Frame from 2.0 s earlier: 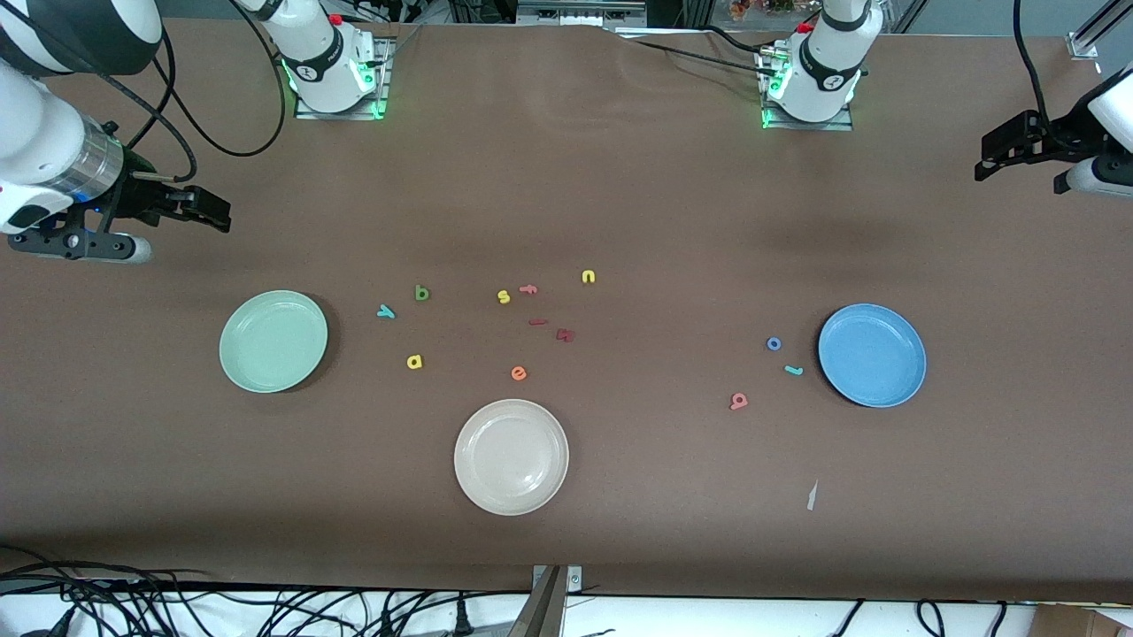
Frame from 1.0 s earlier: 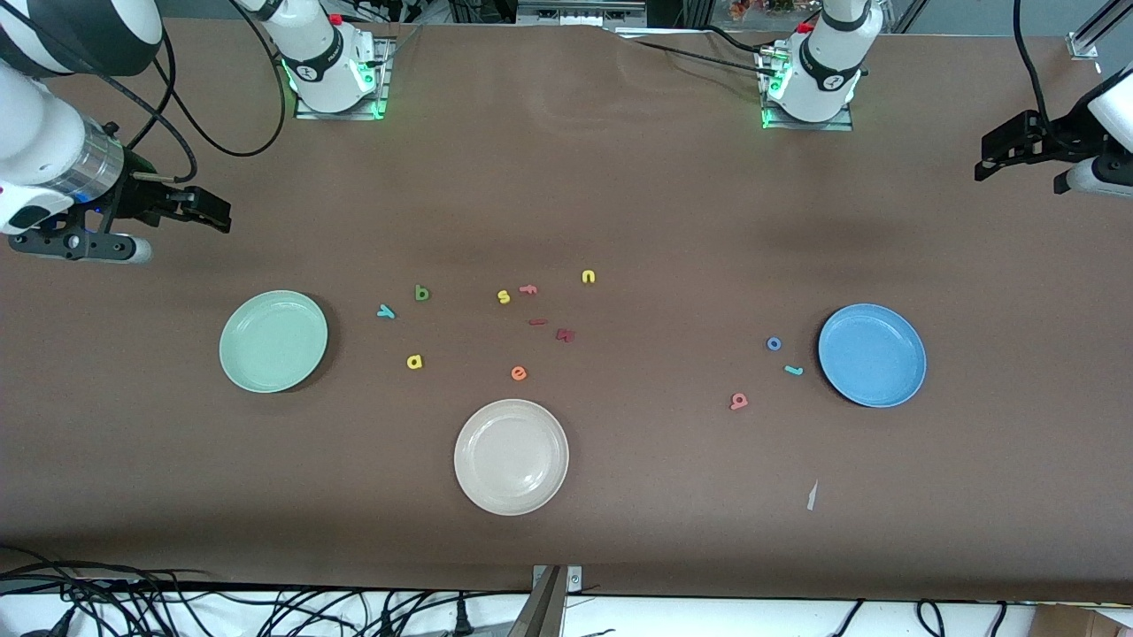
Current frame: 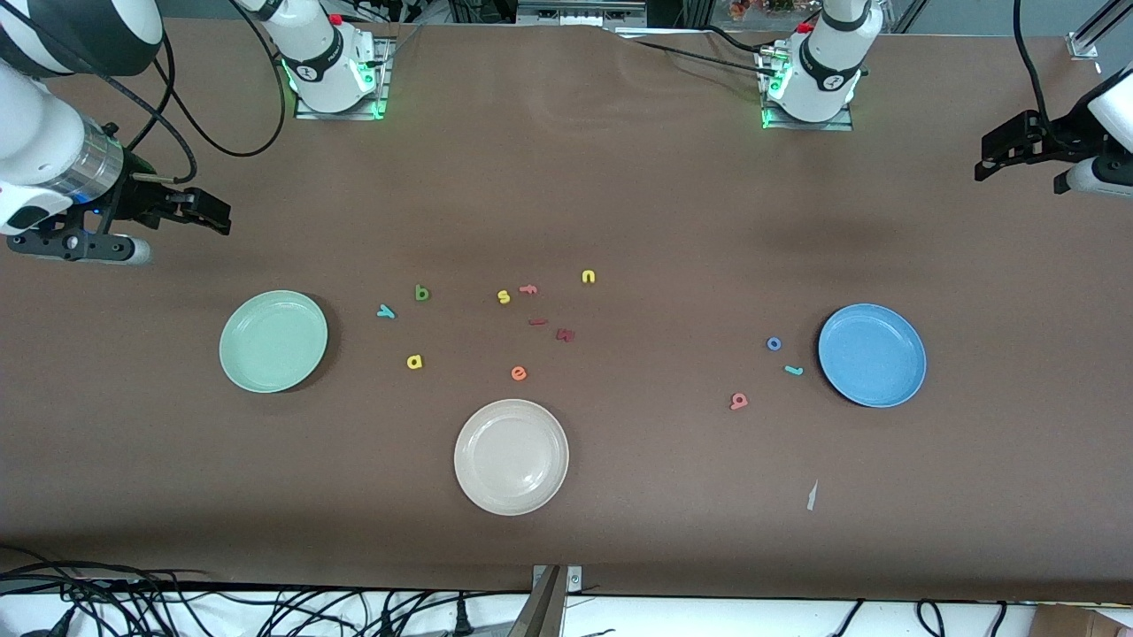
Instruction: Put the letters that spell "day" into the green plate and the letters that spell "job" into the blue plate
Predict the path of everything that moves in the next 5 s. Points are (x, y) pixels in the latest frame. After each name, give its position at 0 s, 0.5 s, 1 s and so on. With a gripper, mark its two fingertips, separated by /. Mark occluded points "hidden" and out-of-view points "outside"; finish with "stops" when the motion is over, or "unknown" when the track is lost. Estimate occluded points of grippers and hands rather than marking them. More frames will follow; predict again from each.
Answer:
robot's left gripper: (979, 173)/(1052, 185) (979, 173)/(1052, 185) (979, 173)/(1052, 185) (981, 173)/(1054, 185) (981, 174)/(1054, 186) (981, 176)/(1054, 183) (975, 175)/(1046, 175) (977, 180)/(1048, 179) (937, 223)/(1004, 225) (878, 283)/(936, 286) (815, 327)/(868, 333)
robot's right gripper: (161, 224)/(225, 229) (162, 226)/(226, 231) (165, 230)/(228, 235) (226, 273)/(286, 273) (310, 313)/(364, 313) (369, 346)/(416, 350) (381, 357)/(426, 364) (395, 358)/(431, 364) (405, 365)/(420, 368) stops

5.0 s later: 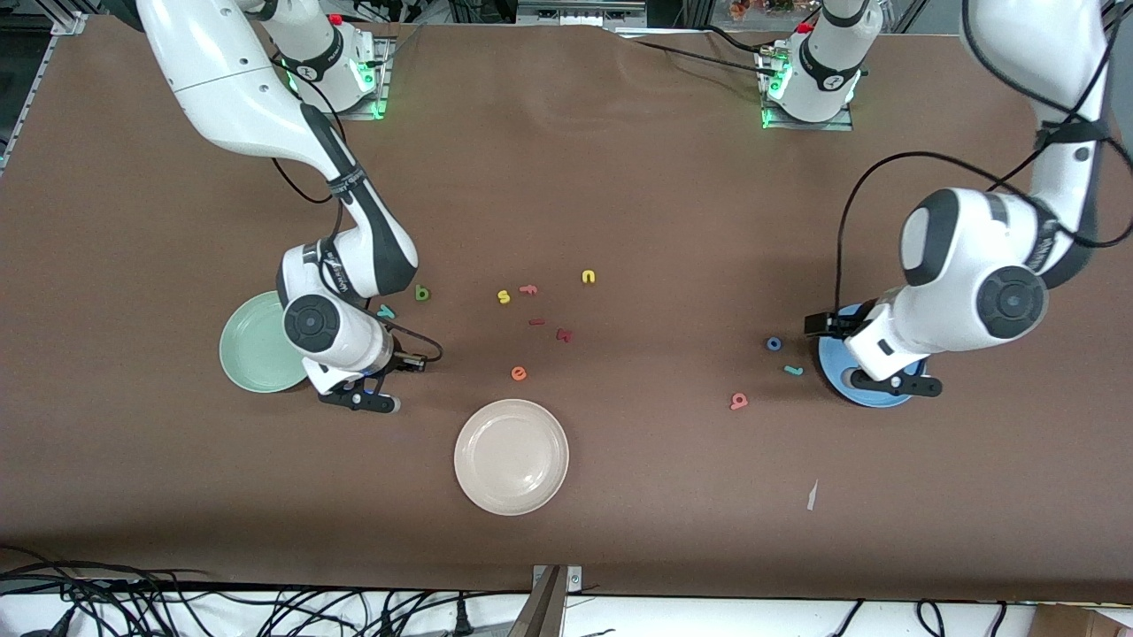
robot's left gripper: (810, 330)/(862, 336) (775, 339)/(821, 344) (755, 338)/(800, 343) (749, 339)/(791, 344) (753, 339)/(783, 343) (763, 342)/(777, 343) (814, 341)/(828, 342) (857, 338)/(887, 345) (824, 338)/(864, 350) (783, 353)/(821, 367) (768, 358)/(805, 370)
robot's right gripper: (396, 364)/(411, 367) (339, 357)/(355, 358) (278, 337)/(294, 336) (272, 332)/(298, 328) (330, 318)/(375, 318) (386, 302)/(429, 307) (395, 292)/(435, 297) (409, 292)/(436, 295) (417, 295)/(429, 297) (368, 313)/(382, 313) (284, 332)/(298, 329)

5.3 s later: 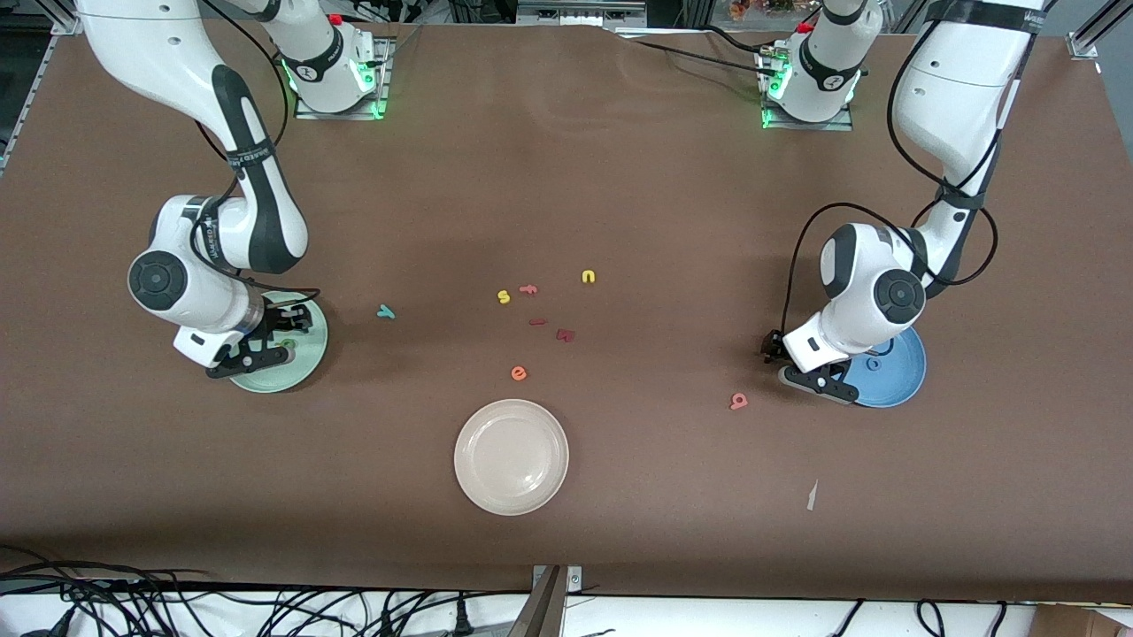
teal letter y: (384, 311) (384, 311) hidden hidden hidden hidden hidden hidden hidden hidden (292, 334)
robot's left gripper: (768, 358)/(803, 370) (773, 362)/(800, 371) (779, 366)/(795, 372) (802, 369)/(819, 375) (844, 359)/(869, 368) (825, 351)/(869, 368) (758, 365)/(801, 384) (719, 382)/(761, 400) (722, 389)/(756, 403) (723, 395)/(757, 408) (727, 401)/(745, 408)
robot's right gripper: (273, 335)/(302, 328) (318, 330)/(361, 307) (335, 342)/(366, 305) (360, 343)/(382, 301) (367, 339)/(381, 299) (379, 332)/(389, 297) (385, 322)/(387, 311) (383, 322)/(386, 311) (330, 325)/(337, 315) (277, 328)/(288, 321) (254, 340)/(299, 319)

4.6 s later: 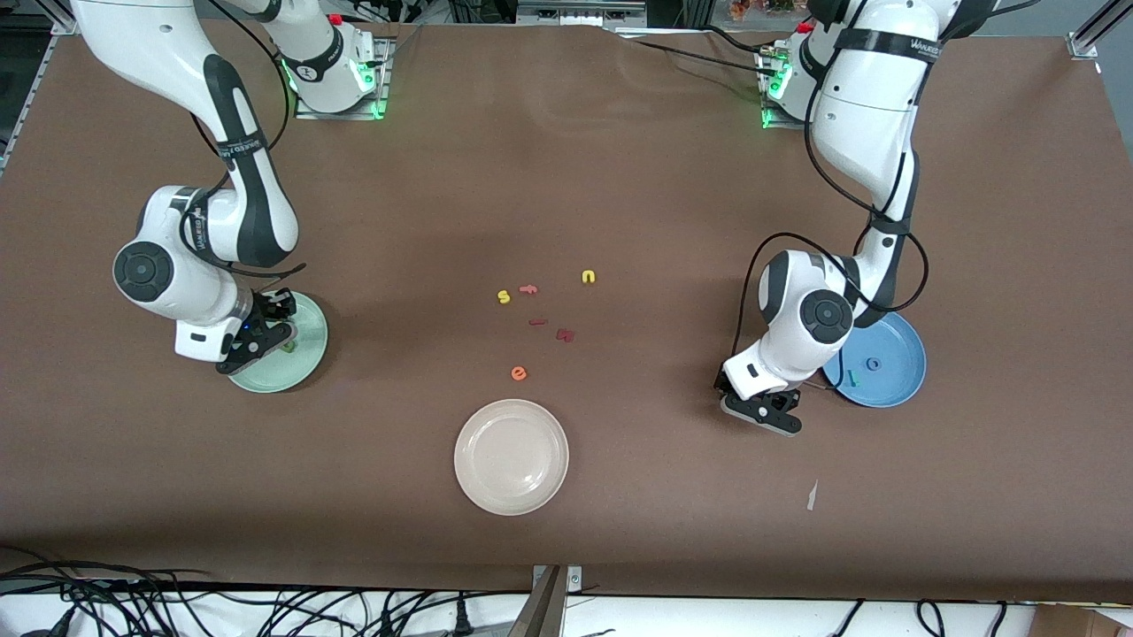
robot's left gripper: (723, 395)/(756, 408) (729, 402)/(744, 408) (760, 397)/(775, 403) (854, 348)/(869, 354) (841, 312)/(875, 326) (871, 306)/(916, 322) (922, 278)/(975, 296) (958, 190)/(1029, 205) (986, 181)/(1063, 188) (969, 194)/(1044, 196) unknown
robot's right gripper: (271, 331)/(288, 321) (257, 336)/(304, 316) (267, 285)/(317, 261) (250, 269)/(304, 241) (212, 246)/(274, 213) (162, 253)/(228, 237) (133, 233)/(199, 234) (121, 231)/(187, 233) stops

